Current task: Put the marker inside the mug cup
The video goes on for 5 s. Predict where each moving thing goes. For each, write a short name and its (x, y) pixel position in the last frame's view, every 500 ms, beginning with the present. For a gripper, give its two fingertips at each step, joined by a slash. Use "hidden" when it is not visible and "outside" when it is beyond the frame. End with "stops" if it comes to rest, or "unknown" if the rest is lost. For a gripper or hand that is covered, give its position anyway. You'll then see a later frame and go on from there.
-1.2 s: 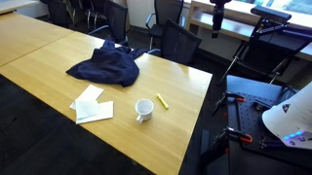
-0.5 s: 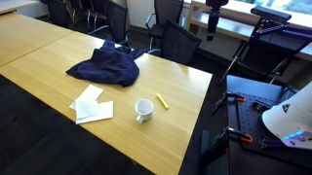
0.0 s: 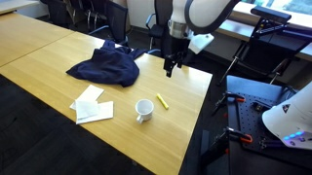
yellow marker: (162, 101) (162, 101) (162, 101) (162, 101) (160, 98) (158, 94) (154, 90) (150, 87) (145, 83) (144, 83) (142, 83)
gripper: (178, 67)/(169, 75) (169, 85)/(158, 92) (167, 91)/(156, 98) (167, 94)/(159, 99) (161, 99)/(159, 100) (158, 94)/(156, 95) (154, 86)/(153, 88) (150, 84)/(150, 86) (142, 81)/(143, 83) stops

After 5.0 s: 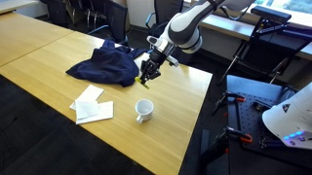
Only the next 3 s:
yellow marker: (142, 83) (146, 93) (149, 102) (153, 107) (144, 106) (141, 102) (143, 107)
gripper: (140, 81)/(142, 83) (141, 96)/(144, 98) (147, 101)/(151, 102) (151, 107)/(155, 107) (142, 106)/(146, 106) (138, 100)/(142, 101) (140, 104)/(144, 105)

